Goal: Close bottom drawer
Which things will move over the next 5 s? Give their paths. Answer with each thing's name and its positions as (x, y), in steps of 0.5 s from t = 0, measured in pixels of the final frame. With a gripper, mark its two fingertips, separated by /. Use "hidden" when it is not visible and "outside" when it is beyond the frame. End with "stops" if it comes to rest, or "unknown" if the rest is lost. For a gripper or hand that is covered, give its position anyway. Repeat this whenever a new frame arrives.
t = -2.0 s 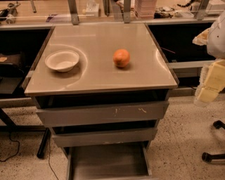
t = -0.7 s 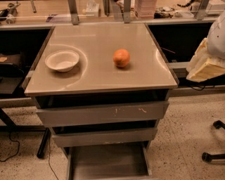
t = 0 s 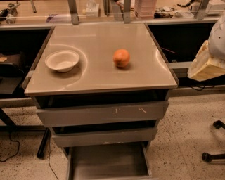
robot gripper: (188, 72)/(189, 76) (181, 103)/(181, 107) (174, 124)/(174, 128) (167, 139)/(168, 143) (161, 155)/(161, 158) (147, 172)/(147, 175) outside outside outside outside outside

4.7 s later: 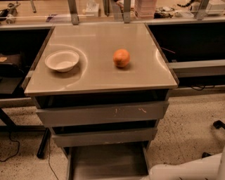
gray drawer: (108, 164) (108, 164) (108, 164) (108, 164) (108, 164) (108, 162) (108, 161) (108, 160) (108, 160) (107, 156) (107, 152)
robot gripper: outside outside outside outside outside outside outside (122, 179)/(122, 179) (121, 179)/(121, 179) (122, 174)/(123, 176) (126, 166)/(126, 169)

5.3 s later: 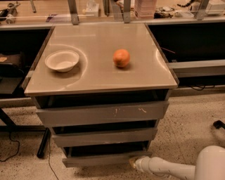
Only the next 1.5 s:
robot gripper: (130, 159)/(130, 162) (131, 157)/(131, 160) (133, 155)/(132, 158) (134, 153)/(133, 156)

